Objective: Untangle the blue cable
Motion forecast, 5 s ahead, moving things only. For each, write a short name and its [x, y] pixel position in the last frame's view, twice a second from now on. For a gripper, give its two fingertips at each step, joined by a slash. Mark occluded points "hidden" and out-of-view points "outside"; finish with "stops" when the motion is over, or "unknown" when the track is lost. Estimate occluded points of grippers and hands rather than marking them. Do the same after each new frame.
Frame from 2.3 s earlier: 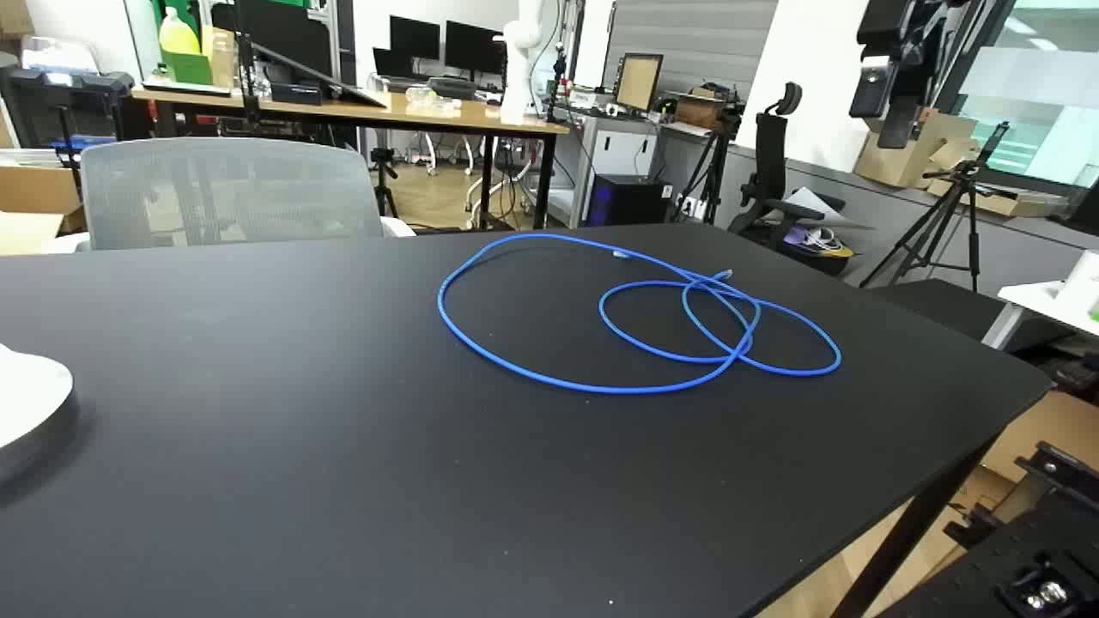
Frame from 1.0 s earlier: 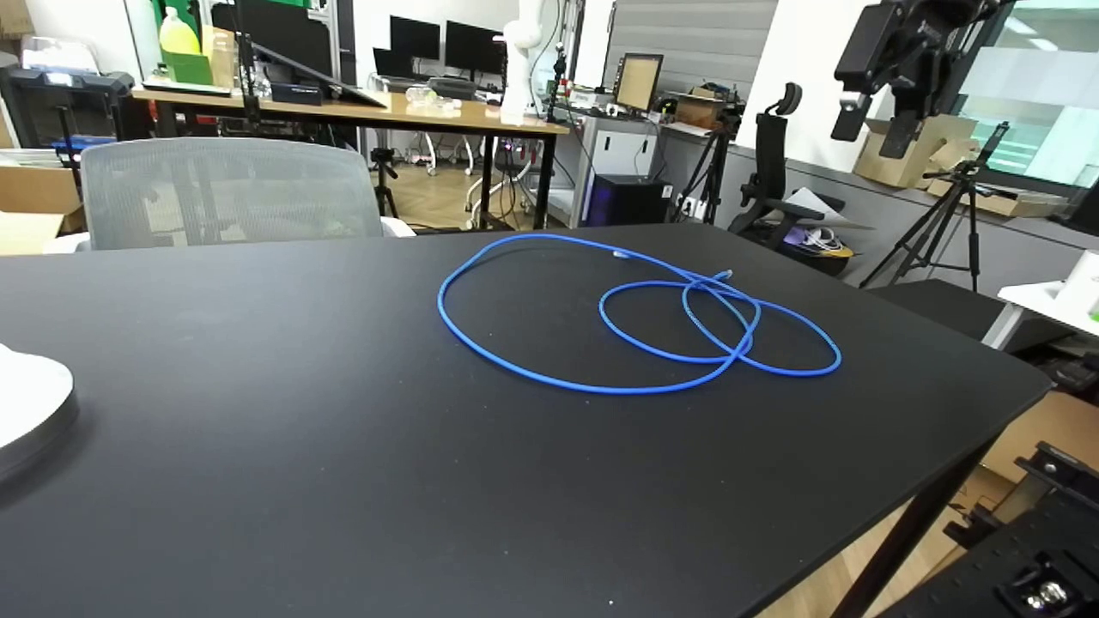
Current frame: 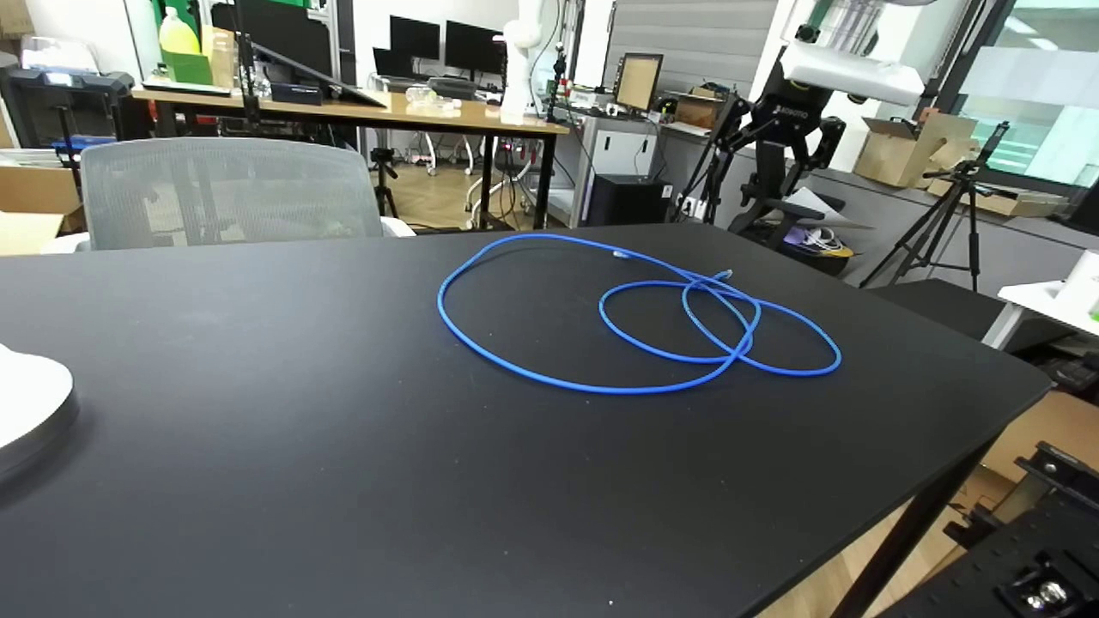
gripper: [782, 191]/[723, 179] [783, 221]/[723, 210] [776, 272]/[718, 263] [764, 270]/[710, 267] [728, 259]/[677, 256] [719, 262]/[669, 259] [696, 269]/[645, 265] [689, 280]/[636, 276] [695, 298]/[654, 293] [702, 299]/[690, 298] [698, 285]/[694, 285]

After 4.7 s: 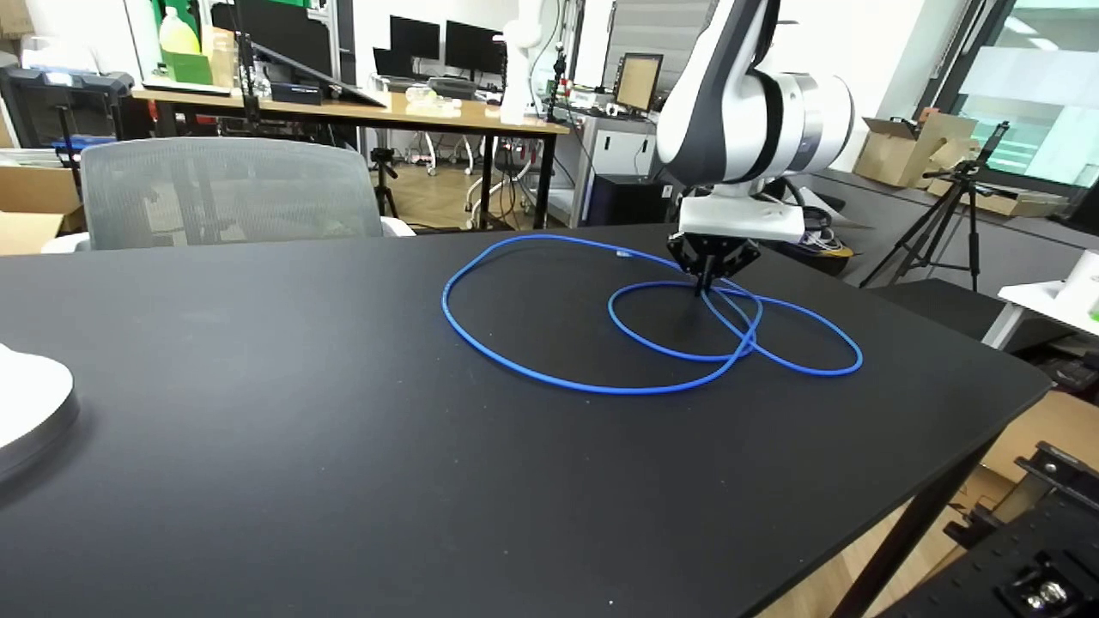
blue ethernet cable: [656, 319] [648, 316] [610, 338] [648, 377] [697, 324] [691, 317] [692, 340] [686, 354] [689, 347] stops
gripper: [703, 293]/[699, 292] [677, 281]/[673, 281] [635, 282]/[632, 283] [672, 287]/[671, 288] [692, 193]/[691, 194] [686, 179]/[685, 180] [680, 202]/[681, 201] [684, 223]/[683, 222] [700, 229]/[699, 229] [715, 196]/[714, 197] [724, 199]/[722, 200]

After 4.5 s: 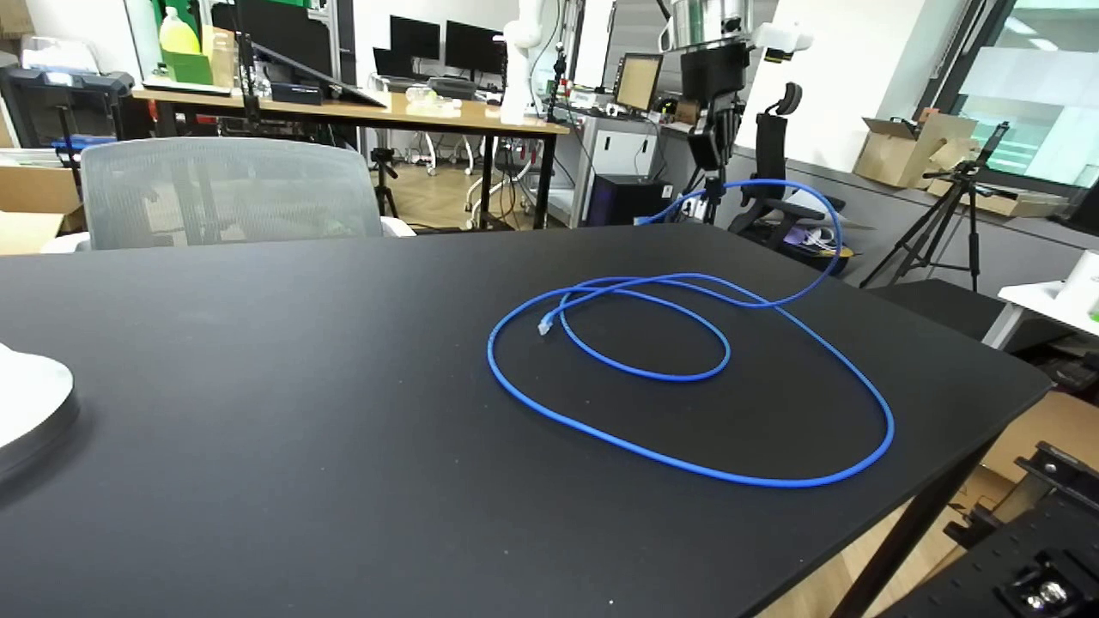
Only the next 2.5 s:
gripper: [716, 194]/[715, 195] [725, 200]/[723, 202] [737, 222]/[731, 225] [749, 216]/[717, 225] [722, 166]/[673, 183] [691, 160]/[642, 179]

